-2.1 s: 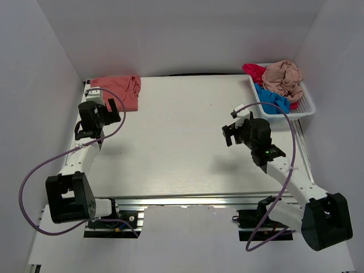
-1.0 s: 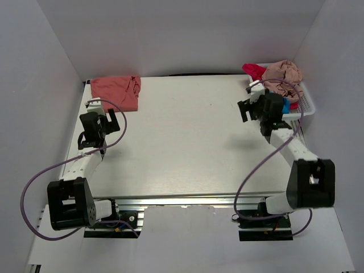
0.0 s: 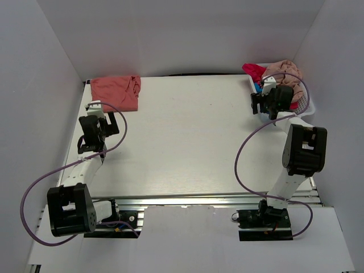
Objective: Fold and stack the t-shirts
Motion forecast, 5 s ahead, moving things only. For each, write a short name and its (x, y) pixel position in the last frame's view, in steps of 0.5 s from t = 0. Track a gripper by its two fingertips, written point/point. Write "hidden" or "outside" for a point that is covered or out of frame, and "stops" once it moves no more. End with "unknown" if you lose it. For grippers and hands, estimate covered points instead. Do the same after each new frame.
blue t-shirt: (272, 101) (272, 101) (271, 101) (276, 84) (248, 76) (255, 74) (223, 113) (204, 111) (192, 93) (177, 124) (173, 130)
robot's left gripper: (95, 126)/(114, 123) (95, 127)/(114, 124) (95, 127)/(114, 124) (96, 128)/(115, 125) (97, 128)/(116, 125) (98, 128)/(117, 125) (107, 106)/(125, 105) (141, 87)/(159, 89) (152, 91)/(168, 94) (156, 92)/(172, 95) (153, 96)/(170, 100)
robot's right gripper: (253, 104)/(267, 99) (266, 92)/(282, 87) (269, 100)/(271, 99) (279, 68)/(279, 68) (281, 48)/(281, 48) (273, 49)/(273, 49) (227, 90)/(227, 90) (208, 92)/(208, 92) (200, 67)/(200, 67) (190, 87)/(202, 70) (197, 115)/(208, 101)

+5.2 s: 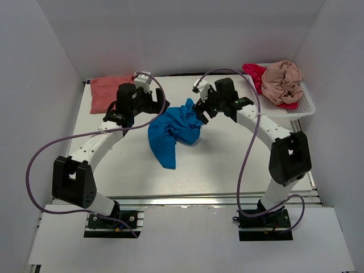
blue t-shirt: (173, 130) (173, 130) (173, 130) (179, 124) (223, 111) (256, 107) (223, 131) (233, 128) (240, 121) (244, 112) (220, 123)
robot's left gripper: (153, 100)/(170, 103) (153, 104)/(169, 109) (153, 107)/(169, 112) (152, 108)/(168, 112) (148, 107)/(165, 111) (147, 106)/(164, 111) (145, 104)/(163, 109) (146, 108)/(163, 112) (145, 106)/(162, 110) (150, 108)/(166, 114) (164, 113)/(179, 120)
robot's right gripper: (197, 117)/(206, 103) (192, 107)/(202, 96) (186, 105)/(191, 100) (193, 101)/(193, 101) (251, 25)/(251, 25) (253, 42)/(253, 42) (229, 60)/(229, 60) (259, 62)/(259, 62) (273, 29)/(273, 29) (282, 28)/(282, 28) (200, 80)/(200, 80)

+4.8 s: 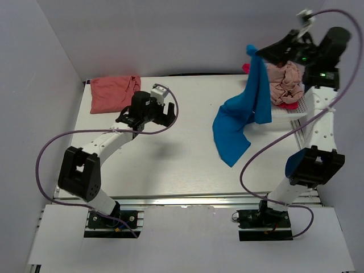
blue t-shirt: (242, 114) (193, 135) (207, 124) (222, 135) (221, 138) (221, 138) (210, 136) (181, 130) (146, 129) stops
robot's left gripper: (161, 111)/(176, 118) (159, 114)/(175, 120) (156, 113)/(172, 119) (158, 114)/(174, 121) (173, 134)/(186, 141) (175, 147)/(183, 151) (178, 146)/(178, 146) (124, 112)/(124, 112) stops
robot's right gripper: (255, 51)/(255, 51) (163, 90)/(163, 90) (248, 36)/(248, 36) (242, 73)/(253, 63) (240, 73)/(252, 57) (236, 77)/(248, 63) (232, 92)/(243, 80) (232, 109)/(242, 97) (208, 135)/(214, 122) (189, 150)/(193, 138) (173, 162)/(175, 147)

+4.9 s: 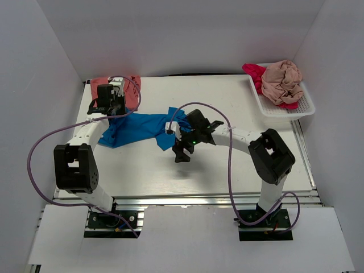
robot's left gripper: (125, 110)/(125, 110) (126, 111)/(126, 111) (127, 112)/(127, 112) (127, 114)/(127, 114) (127, 114)/(127, 114) (128, 116)/(128, 116) (128, 116)/(128, 116) (123, 109)/(123, 109) (123, 110)/(123, 110) (125, 116)/(125, 116) (126, 115)/(126, 115)
robot's right gripper: (175, 161)/(176, 147) (162, 164)/(163, 149) (155, 157)/(156, 143) (154, 153)/(155, 139) (160, 150)/(161, 137) (159, 154)/(159, 146) (160, 148)/(160, 148) (191, 90)/(193, 87) (169, 147)/(172, 136) (160, 158)/(162, 149) (157, 155)/(159, 145)

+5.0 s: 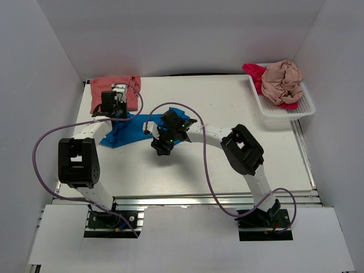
blue t-shirt: (146, 129) (146, 129) (149, 127) (166, 122) (174, 123) (170, 118) (150, 113) (168, 114) (162, 77) (168, 115) (192, 131)
robot's left gripper: (126, 115)/(126, 115) (126, 115)/(126, 115) (127, 118)/(127, 118) (121, 112)/(121, 112) (110, 99)/(110, 99) (87, 80)/(87, 80) (55, 56)/(55, 56) (101, 67)/(101, 67) (92, 54)/(92, 54) (77, 58)/(90, 55) (105, 86)/(125, 86)
robot's right gripper: (157, 155)/(159, 145) (158, 154)/(159, 145) (160, 147)/(160, 147) (201, 83)/(201, 83) (213, 88)/(213, 88) (237, 76)/(237, 76) (244, 71)/(244, 71) (237, 67)/(237, 67) (243, 49)/(243, 49) (248, 61)/(248, 61) (240, 69)/(240, 69)

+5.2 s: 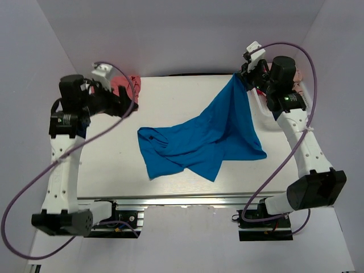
blue t-shirt: (202, 138) (200, 142) (200, 141) (200, 140) (200, 140) (200, 140) (200, 137) (197, 118) (193, 99) (185, 75) (175, 48)
robot's left gripper: (122, 99)/(139, 105) (165, 128)/(177, 138) (196, 145)/(205, 158) (204, 163)/(212, 175) (211, 170)/(219, 182) (210, 171)/(218, 183) (209, 171)/(209, 171) (114, 62)/(114, 62) (86, 54)/(86, 54) (90, 21)/(90, 21) (73, 1)/(73, 1)
robot's right gripper: (236, 72)/(236, 72) (224, 84)/(224, 84) (220, 78)/(220, 78) (220, 79)/(220, 79) (221, 80)/(221, 80) (221, 79)/(221, 79) (226, 77)/(226, 77) (249, 74)/(249, 74) (280, 53)/(280, 53) (264, 49)/(264, 49) (284, 12)/(284, 12)

